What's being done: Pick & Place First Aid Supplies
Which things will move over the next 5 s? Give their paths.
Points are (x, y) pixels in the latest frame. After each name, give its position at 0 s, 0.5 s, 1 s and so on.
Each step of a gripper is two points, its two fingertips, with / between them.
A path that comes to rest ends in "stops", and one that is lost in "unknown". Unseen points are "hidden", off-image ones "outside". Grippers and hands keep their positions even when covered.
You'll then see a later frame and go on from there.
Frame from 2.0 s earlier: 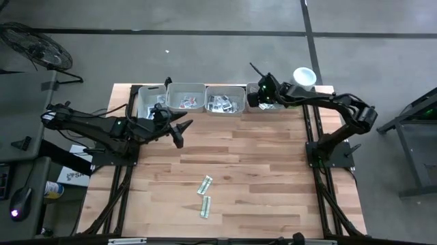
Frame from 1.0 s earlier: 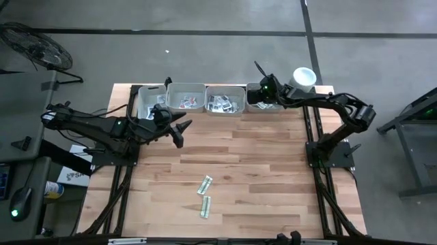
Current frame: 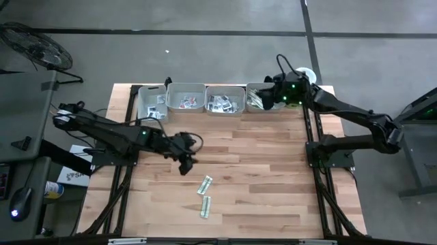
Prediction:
robot's left gripper: (196, 153)/(199, 160) (194, 174)/(195, 180) (200, 184)/(200, 184) (200, 194)/(200, 194) (201, 193)/(201, 193) (197, 192)/(197, 192) (197, 192)/(197, 192) (197, 192)/(197, 192) (197, 192)/(197, 192) (197, 192)/(197, 192) (197, 187)/(197, 190)
robot's right gripper: (256, 92)/(259, 90) (246, 120)/(248, 116) (236, 140)/(239, 136) (232, 147)/(235, 143) (232, 147)/(235, 144) (228, 164)/(231, 161) (216, 178)/(219, 176) (208, 183)/(212, 179) (210, 184)/(213, 181) stops

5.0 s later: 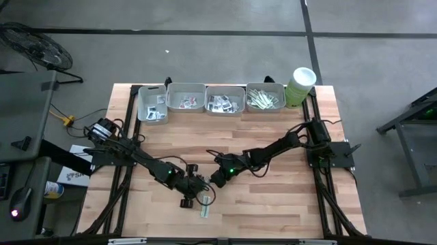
green and white wrapped bandage: (206, 186) (216, 169) (227, 153) (244, 126) (256, 109) (264, 102) (265, 102) (266, 101) (266, 101) hidden hidden
robot's left gripper: (197, 187)/(197, 190) (190, 172)/(190, 179) (191, 164)/(192, 170) (201, 154)/(203, 160) (206, 142)/(208, 147) (205, 138)/(208, 143) (205, 132)/(208, 136) (205, 131)/(208, 136) (198, 135)/(200, 139) (197, 152)/(198, 157) (196, 169)/(196, 175)
robot's right gripper: (213, 183)/(213, 183) (214, 177)/(214, 177) (225, 156)/(225, 156) (247, 122)/(247, 122) (257, 105)/(257, 105) (260, 91)/(260, 91) (262, 93)/(262, 93) (265, 92)/(265, 91) (267, 88)/(270, 83) (263, 93)/(267, 88) (249, 119)/(252, 113)

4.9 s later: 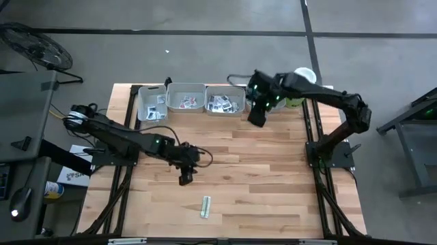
robot's left gripper: (196, 167)/(197, 172) (196, 180)/(197, 186) (202, 198)/(204, 202) (206, 215)/(210, 217) (203, 212)/(208, 214) (201, 213)/(206, 214) (198, 209)/(203, 211) stops
robot's right gripper: (252, 115)/(255, 108) (241, 135)/(244, 128) (237, 148)/(238, 140) (241, 150)/(241, 142) (242, 152)/(241, 144) (243, 158)/(242, 151) (232, 185)/(230, 178) (221, 197)/(220, 191) (215, 201)/(213, 195) (209, 203)/(207, 197) (210, 203)/(208, 198)

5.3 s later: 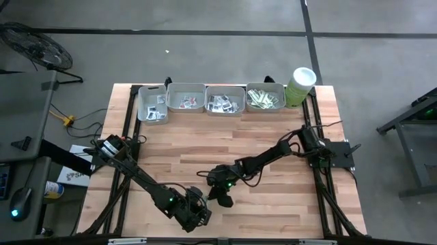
green and white wrapped bandage: (204, 207) (206, 206) (216, 197) (232, 165) (247, 132) (262, 100) (259, 99) (257, 99) stops
robot's left gripper: (199, 207)/(204, 210) (200, 207)/(204, 210) (198, 193)/(202, 197) (192, 165)/(196, 170) (201, 149)/(203, 155) (188, 139)/(189, 144) (173, 130)/(174, 135) (173, 133)/(174, 136) (174, 138)/(175, 142) (175, 141)/(175, 145) (175, 143)/(175, 147)
robot's right gripper: (210, 202)/(209, 200) (212, 201)/(212, 201) (217, 193)/(217, 193) (225, 160)/(225, 160) (243, 121)/(243, 121) (267, 99)/(267, 99) (266, 92)/(266, 92) (267, 96)/(267, 96) (263, 95)/(265, 95) (266, 92)/(273, 92) (262, 106)/(264, 103)

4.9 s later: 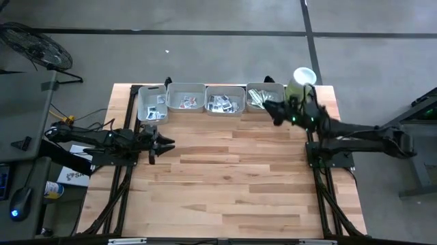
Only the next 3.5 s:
robot's left gripper: (175, 142)/(175, 147) (175, 143)/(175, 147) (174, 138)/(175, 142) (174, 134)/(175, 138) stops
robot's right gripper: (263, 101)/(266, 99) (269, 113)/(271, 111) (279, 113)/(280, 110) (281, 113)/(283, 108) (273, 128)/(275, 121) stops

